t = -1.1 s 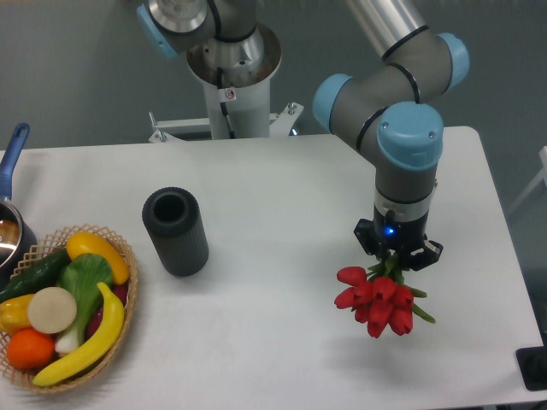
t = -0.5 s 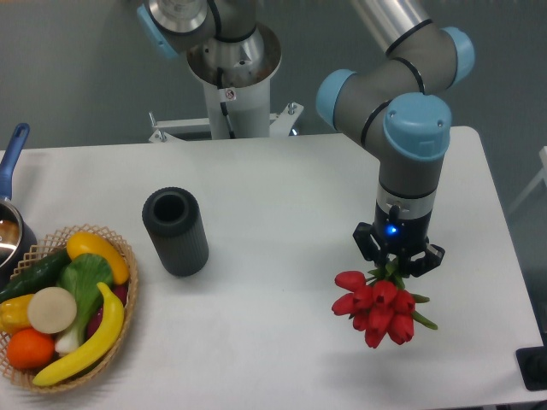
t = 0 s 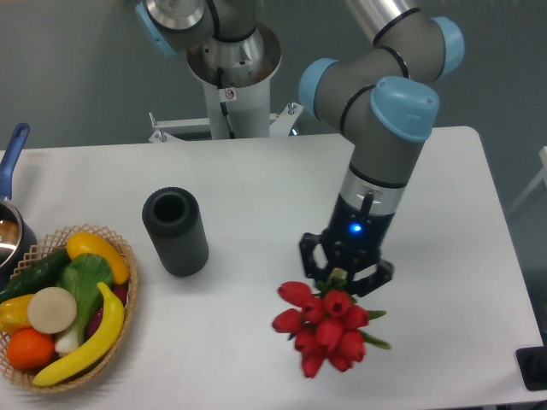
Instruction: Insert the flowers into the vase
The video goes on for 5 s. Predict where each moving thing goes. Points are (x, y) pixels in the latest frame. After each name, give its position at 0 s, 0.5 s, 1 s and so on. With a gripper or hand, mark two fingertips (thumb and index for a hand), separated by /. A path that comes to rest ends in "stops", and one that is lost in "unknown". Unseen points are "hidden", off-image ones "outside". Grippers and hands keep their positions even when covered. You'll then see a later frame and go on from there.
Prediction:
red tulip bouquet: (327, 321) (266, 265) (204, 210) (166, 168) (159, 155) (158, 157) (165, 154) (179, 142) (173, 131) (157, 127) (153, 146)
dark grey cylindrical vase: (175, 231) (175, 231) (175, 231) (175, 231) (177, 229) (183, 224) (186, 225) (186, 233) stops
gripper: (341, 300)/(341, 300) (244, 296)/(244, 296) (180, 241)/(180, 241) (153, 181)/(152, 179) (152, 183)/(149, 179) (149, 182)/(145, 177) (168, 172)/(164, 167) (176, 174)/(172, 169) (170, 163)/(165, 156) (152, 160)/(147, 153) (150, 179)/(145, 172)

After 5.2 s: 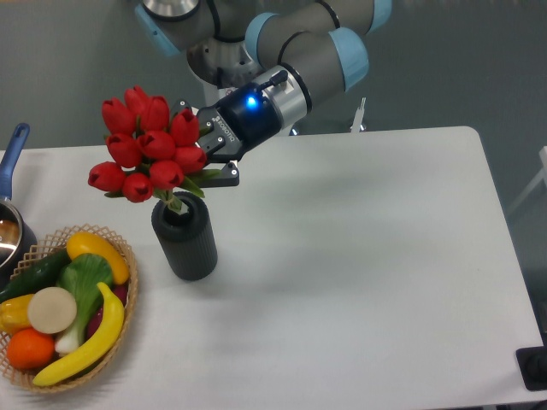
red tulip bouquet: (151, 152) (155, 177) (156, 195) (158, 192) (164, 189) (169, 188) (169, 185) (168, 183) (168, 183) (162, 209) (157, 236)
dark grey cylindrical vase: (185, 237) (185, 237) (185, 237) (185, 237) (186, 238) (190, 239) (194, 240) (195, 240) (195, 240) (191, 261) (186, 281)
human hand: outside outside outside outside outside outside outside outside (178, 341)/(186, 344) (172, 334)/(197, 329) (167, 328)/(208, 315)
gripper: (149, 183)/(145, 177) (153, 198)/(148, 191) (155, 220)/(149, 210) (159, 218)/(147, 200) (179, 219)/(148, 176) (188, 218)/(155, 177) (182, 213)/(151, 174) (191, 212)/(159, 174) (204, 212)/(170, 176) (258, 202)/(218, 174) (351, 194)/(307, 177)

